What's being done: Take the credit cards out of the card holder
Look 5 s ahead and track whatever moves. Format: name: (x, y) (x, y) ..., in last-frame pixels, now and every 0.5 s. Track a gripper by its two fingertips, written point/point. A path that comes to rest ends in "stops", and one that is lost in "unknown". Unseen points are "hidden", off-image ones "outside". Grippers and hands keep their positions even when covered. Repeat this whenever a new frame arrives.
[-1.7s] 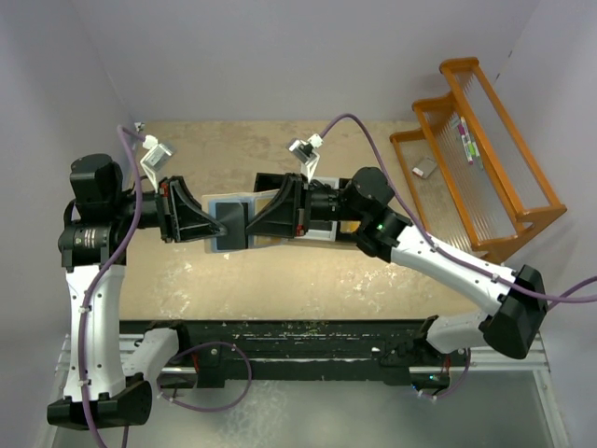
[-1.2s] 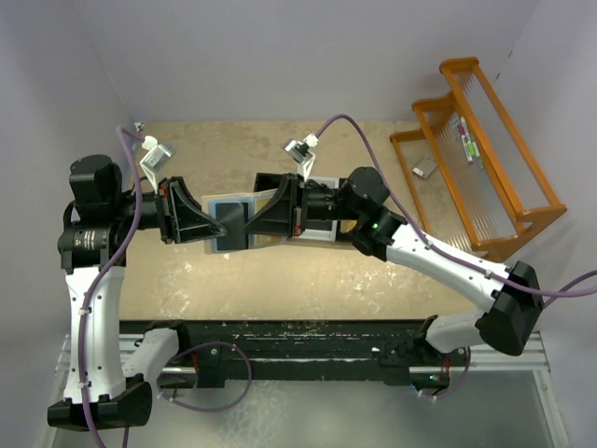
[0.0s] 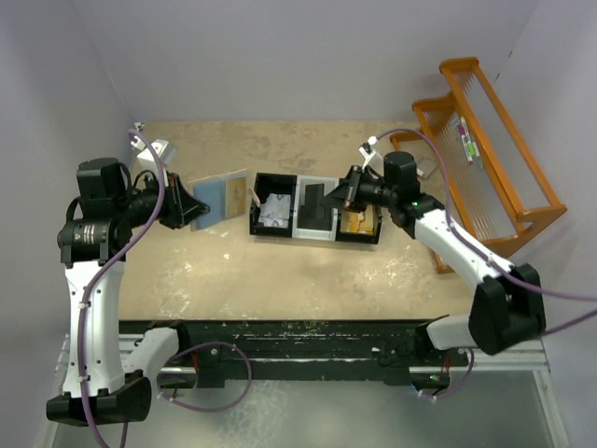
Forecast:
beige card holder with blue sleeves: (221, 199) (226, 201) (238, 203) (239, 188) (240, 179) (242, 199) (247, 234) (239, 231) (231, 228) (227, 229) (230, 237)
black credit card: (314, 201) (319, 203) (319, 213) (319, 213) (319, 213) (319, 213) (319, 213) hidden hidden hidden hidden
gold credit card: (236, 196) (242, 199) (260, 203) (261, 186) (262, 177) (261, 193) (256, 225) (246, 220) (237, 215) (231, 214) (228, 223)
robot's left gripper: (207, 206)/(209, 207) (211, 208)/(213, 209) (220, 212)/(221, 214) (219, 194)/(220, 196) (220, 188)/(221, 189) (221, 196)/(228, 208) (214, 213)/(226, 244) (221, 218)/(228, 241) (230, 222)/(230, 223) (227, 211)/(227, 211) (227, 208)/(228, 223)
robot's right gripper: (321, 201)/(321, 201) (323, 202)/(323, 202) (315, 193)/(332, 197) (302, 203)/(312, 197) (272, 200)/(276, 188) (261, 193)/(261, 193) (264, 235)/(264, 234) (244, 243)/(244, 242) (239, 238)/(243, 223) (249, 221)/(249, 210) (233, 215)/(233, 215)

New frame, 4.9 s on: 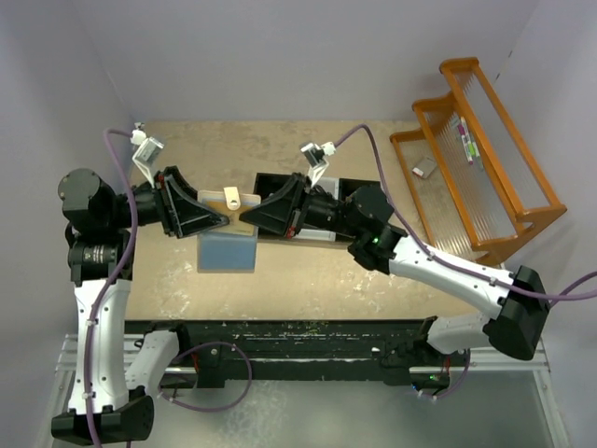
beige card holder with blue sleeves: (229, 231) (235, 250) (244, 257) (249, 258) (251, 257) (250, 249) (252, 242) (255, 241) (257, 244) (257, 250) (258, 252)
gold credit card: (229, 217) (225, 239) (233, 246) (237, 247) (239, 247) (239, 240) (240, 234) (237, 234) (236, 238) (237, 246) (239, 251)
robot's left gripper: (228, 209)/(228, 217) (227, 217)/(229, 230) (227, 221)/(229, 235) (226, 224)/(228, 232) (229, 238)/(230, 244) (230, 236)/(230, 236) (229, 225)/(229, 227) (231, 229)/(231, 236) (231, 234)/(231, 239) (232, 238)/(231, 243) (232, 247)/(232, 247)
robot's right gripper: (240, 215)/(240, 215) (230, 230)/(230, 230) (239, 240)/(239, 239) (243, 241)/(244, 241) (244, 242)/(244, 242) (239, 250)/(244, 235) (254, 239)/(254, 239) (251, 234)/(251, 234) (253, 239)/(254, 238) (254, 247)/(254, 246) (255, 251)/(255, 244)

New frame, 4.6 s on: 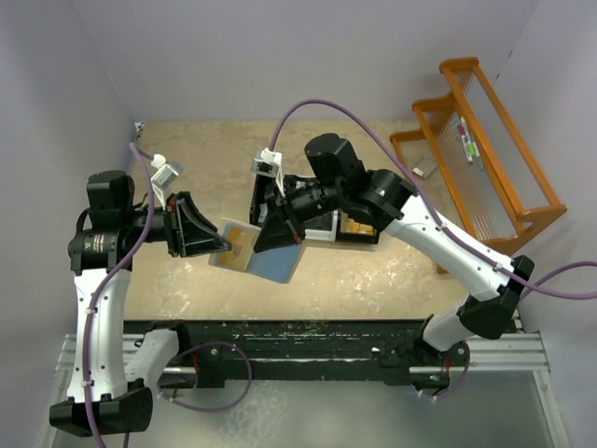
beige card holder with blue sleeves: (257, 251) (258, 252) (256, 235) (255, 210) (255, 206) (255, 207) (257, 212) stops
gold credit card: (237, 247) (239, 251) (240, 234) (239, 210) (241, 206) (240, 209) (240, 213) (241, 218) (242, 218) (245, 217) (248, 216)
robot's left gripper: (232, 239)/(231, 243) (232, 247)/(232, 247) (232, 231)/(232, 231) (231, 208)/(231, 209) (232, 204)/(232, 204) (231, 206)/(231, 206) (232, 210)/(231, 210) stops
robot's right gripper: (254, 247)/(254, 247) (255, 250)/(256, 242) (280, 203)/(289, 188) (268, 215)/(274, 209) (249, 221)/(253, 217) (250, 216)/(255, 212) (245, 218)/(246, 217) (249, 223)/(249, 222) (252, 221)/(252, 221) (263, 220)/(263, 220) (261, 218)/(261, 218)

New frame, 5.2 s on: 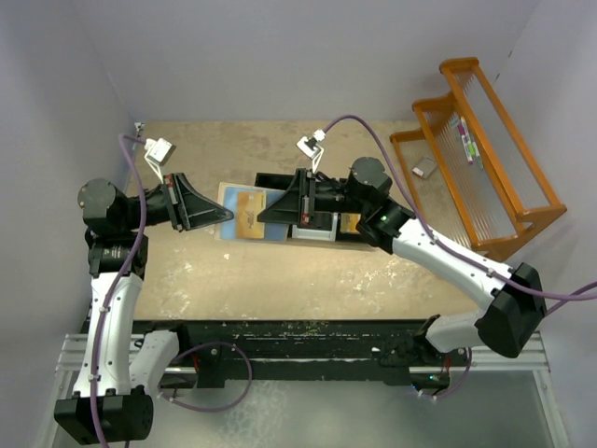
beige card holder with blue sleeves: (255, 213) (256, 207) (238, 199) (237, 200) (241, 205) (244, 204) (247, 201) (251, 205) (253, 210) stops
gold credit card: (250, 215) (268, 212) (328, 205) (363, 211) (365, 213) (365, 213) (366, 214) hidden hidden hidden hidden
robot's left gripper: (232, 211)/(232, 211) (231, 205)/(231, 205) (221, 198)/(222, 198) (219, 200)/(219, 200) (221, 204)/(221, 205) (222, 204)/(223, 205) (223, 202)/(223, 203) (223, 203)/(223, 203) (222, 205)/(222, 205) (222, 206)/(222, 206) (223, 210)/(223, 211)
robot's right gripper: (257, 217)/(258, 217) (277, 214)/(277, 214) (334, 208)/(335, 208) (369, 208)/(369, 208) (365, 209)/(365, 209) (359, 196)/(375, 199) (351, 171)/(378, 177) (312, 196)/(323, 186) (300, 237)/(295, 221) (294, 228)/(292, 224) (287, 219)/(287, 219)

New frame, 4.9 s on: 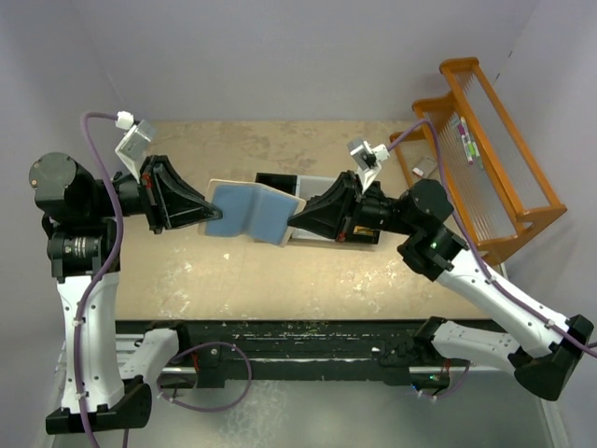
beige card holder with blue sleeves: (252, 212) (247, 218) (244, 216) (249, 224) (242, 230) (234, 236) (233, 235) (234, 223) (225, 226) (220, 255) (220, 255)
robot's left gripper: (222, 209)/(222, 210) (223, 214)/(223, 215) (223, 219)/(223, 219) (223, 222)/(223, 223) (222, 216)/(222, 216) (218, 213)/(218, 213) (219, 216)/(219, 216) (212, 201)/(213, 201) (208, 225)/(209, 226) (183, 200)/(208, 217) (183, 226)/(211, 234)
robot's right gripper: (288, 219)/(288, 219) (276, 230)/(276, 230) (270, 224)/(271, 222) (270, 223)/(274, 214) (254, 242)/(255, 241) (249, 249)/(250, 248) (247, 254)/(248, 253) (237, 260)/(269, 226) (336, 205)/(372, 202) (398, 207)/(430, 221) (431, 213)/(461, 234)

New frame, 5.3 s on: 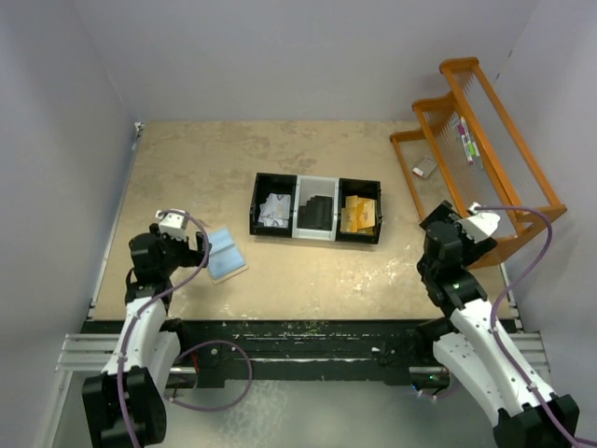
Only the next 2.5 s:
robot's right gripper: (441, 212)/(471, 235) (439, 223)/(469, 246) (420, 229)/(453, 242) (418, 226)/(451, 238) (410, 225)/(445, 232) (409, 226)/(444, 233)

